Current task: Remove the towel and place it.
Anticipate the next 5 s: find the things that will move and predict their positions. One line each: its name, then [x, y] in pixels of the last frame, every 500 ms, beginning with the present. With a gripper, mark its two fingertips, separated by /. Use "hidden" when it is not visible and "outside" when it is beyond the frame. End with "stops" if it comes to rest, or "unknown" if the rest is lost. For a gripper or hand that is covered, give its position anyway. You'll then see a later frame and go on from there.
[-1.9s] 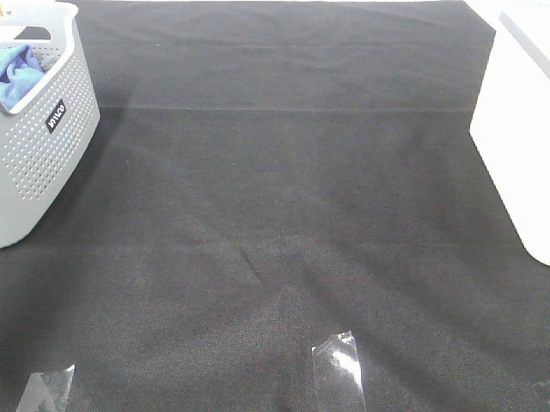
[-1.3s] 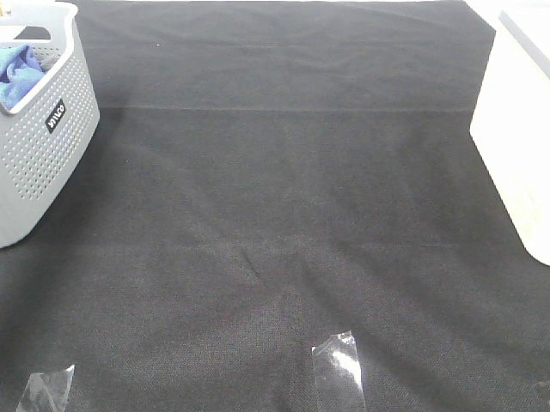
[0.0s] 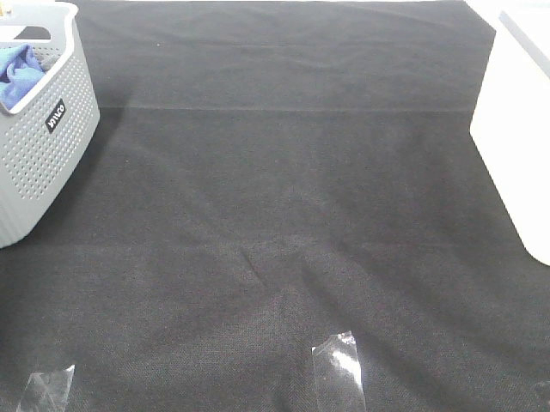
blue towel: [17, 76] [17, 76] [17, 76] [17, 75] [17, 67] [18, 52] [70, 43] [118, 48] [141, 55] [156, 61] [164, 62]
right gripper: outside outside outside outside outside outside [535, 219]/[543, 204] [442, 170]/[470, 126] [350, 130]/[378, 79] [275, 103]/[291, 63] [243, 107]/[264, 67]

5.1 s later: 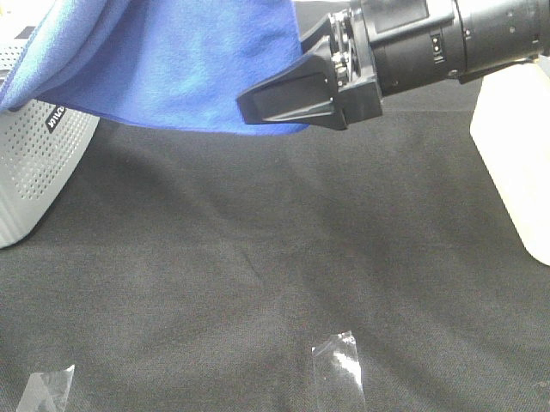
blue towel: [165, 62] [169, 65] [183, 66] [215, 74] [278, 84] [314, 89] [319, 86] [305, 75] [287, 63] [280, 54] [306, 57]
right gripper: [241, 108]/[262, 69] [255, 100]/[264, 90] [291, 90]/[296, 82] [387, 17]/[391, 10] outside outside outside outside outside outside outside

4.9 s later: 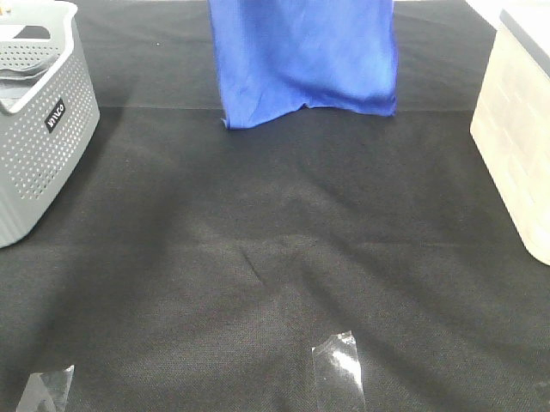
blue towel: [303, 55] [312, 65] [303, 62] [291, 62] [286, 80] [296, 112] [293, 165] [290, 217] [290, 266] [299, 293] [304, 298]
left gripper: outside outside outside outside outside [84, 116]/[90, 106] [55, 199]/[62, 188] [27, 281]/[33, 270] [12, 354]/[18, 344] outside outside

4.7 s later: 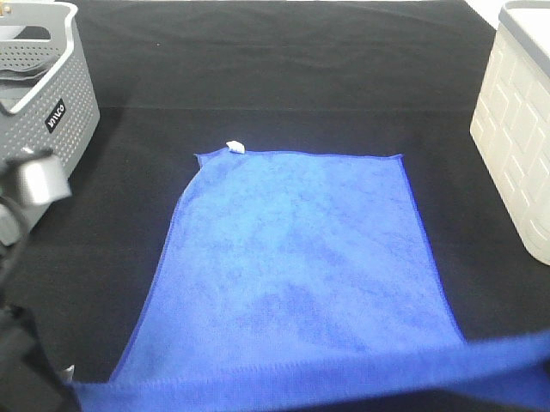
left gripper: outside outside outside outside outside outside [176, 378]/[199, 388] [121, 261]/[172, 268] [102, 164]/[166, 164] [131, 146]/[188, 142] [161, 157]/[211, 150]
right gripper: outside outside outside outside outside outside [468, 350]/[526, 360] [453, 239]/[510, 250] [421, 137]/[472, 153] [401, 115]/[445, 133] [392, 131]/[432, 147]

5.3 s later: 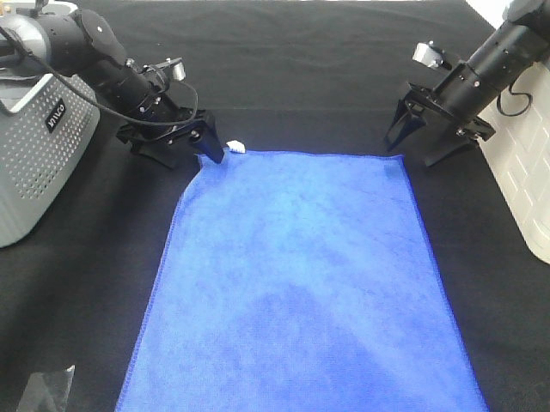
blue towel: [302, 297] [302, 297] [302, 297] [302, 297] [302, 297] [302, 297] [302, 295] [300, 282] [296, 268] [293, 254] [291, 252]
left gripper: [173, 167]/[219, 161] [174, 167]/[219, 161] [174, 167]/[220, 161] [182, 167]/[226, 162] [207, 167]/[246, 162] [221, 171]/[229, 169] [217, 172]/[223, 171] [220, 142]/[226, 139] [224, 106]/[230, 102] [228, 71]/[233, 65] [229, 64]/[235, 57]
right gripper: [388, 149]/[427, 165] [392, 148]/[432, 160] [390, 157]/[431, 167] [386, 158]/[425, 168] [368, 161]/[404, 166] [377, 169]/[385, 168] [380, 161]/[386, 159] [375, 125]/[382, 126] [370, 85]/[377, 89] [365, 46]/[372, 52] [361, 54]/[367, 59]

